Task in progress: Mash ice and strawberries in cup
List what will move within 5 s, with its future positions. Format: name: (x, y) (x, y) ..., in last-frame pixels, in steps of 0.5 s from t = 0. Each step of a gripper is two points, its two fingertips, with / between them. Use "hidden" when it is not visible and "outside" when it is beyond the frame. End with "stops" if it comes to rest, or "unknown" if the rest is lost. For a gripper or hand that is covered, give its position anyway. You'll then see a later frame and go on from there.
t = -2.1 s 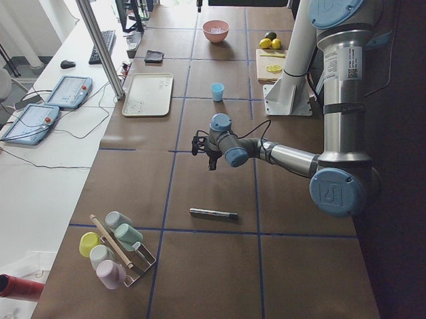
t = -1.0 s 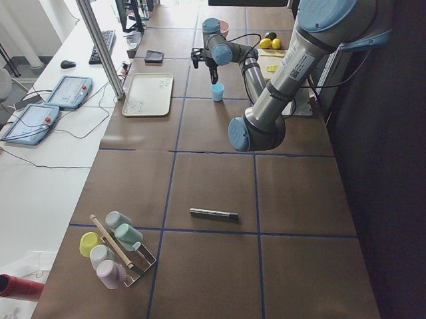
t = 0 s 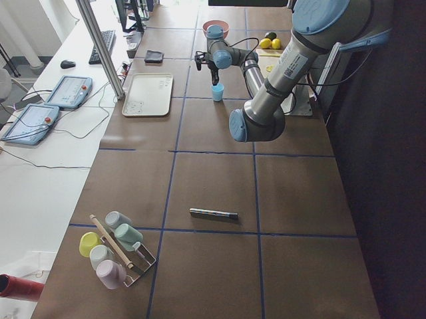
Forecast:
robot's left gripper: (214, 85)/(214, 81) (217, 86)/(216, 83) (217, 88)/(216, 81) (218, 87)/(216, 76) (215, 89)/(213, 77) (204, 112)/(206, 100) (196, 152)/(201, 136) (196, 186)/(202, 168) (192, 214)/(194, 194) (198, 218)/(200, 199) (204, 220)/(206, 201)

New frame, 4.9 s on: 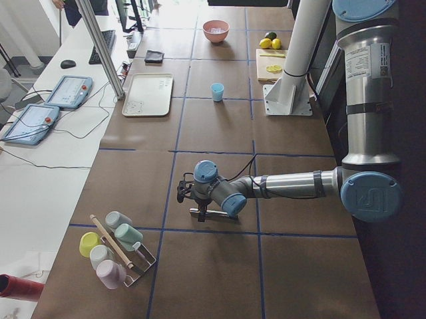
steel muddler with black tip: (214, 214) (214, 214) (213, 212) (209, 197) (202, 156) (194, 115) (201, 86) (211, 69) (214, 68) (218, 68) (214, 70)
robot's left gripper: (203, 219)/(205, 201) (205, 222)/(207, 204) (206, 219)/(207, 211) (202, 202)/(203, 196) (190, 162)/(192, 157) (183, 114)/(187, 110) (190, 80)/(194, 77) (208, 64)/(212, 60) (214, 70)/(217, 66) (213, 64)/(216, 61) (208, 65)/(211, 62)

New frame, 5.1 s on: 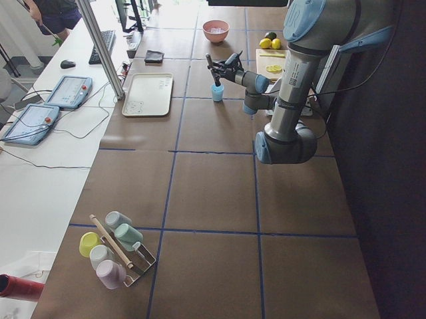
steel muddler with black tip: (213, 70) (213, 76) (213, 78) (214, 78) (214, 64) (203, 65) (190, 69) (188, 107) (188, 148) (190, 180) (192, 212)
robot's left gripper: (207, 66)/(210, 63) (207, 70)/(209, 67) (208, 75)/(210, 72) (208, 74)/(211, 71) (208, 58)/(211, 54) (200, 41)/(204, 37) (180, 69)/(182, 65) (176, 114)/(177, 108) (181, 157)/(182, 151) (184, 195)/(185, 189) (186, 216)/(186, 210)

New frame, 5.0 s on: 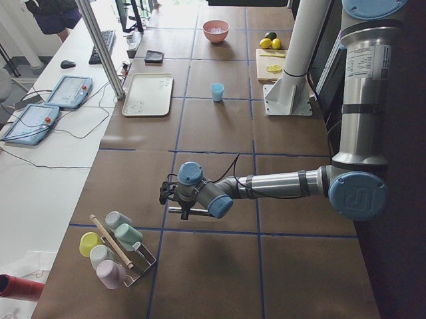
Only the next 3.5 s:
robot's left gripper: (186, 216)/(186, 210) (187, 218)/(187, 212) (187, 218)/(188, 211) (186, 224)/(190, 205) (187, 220)/(193, 201) (180, 226)/(189, 205) (185, 238)/(191, 213) (188, 240)/(193, 215)

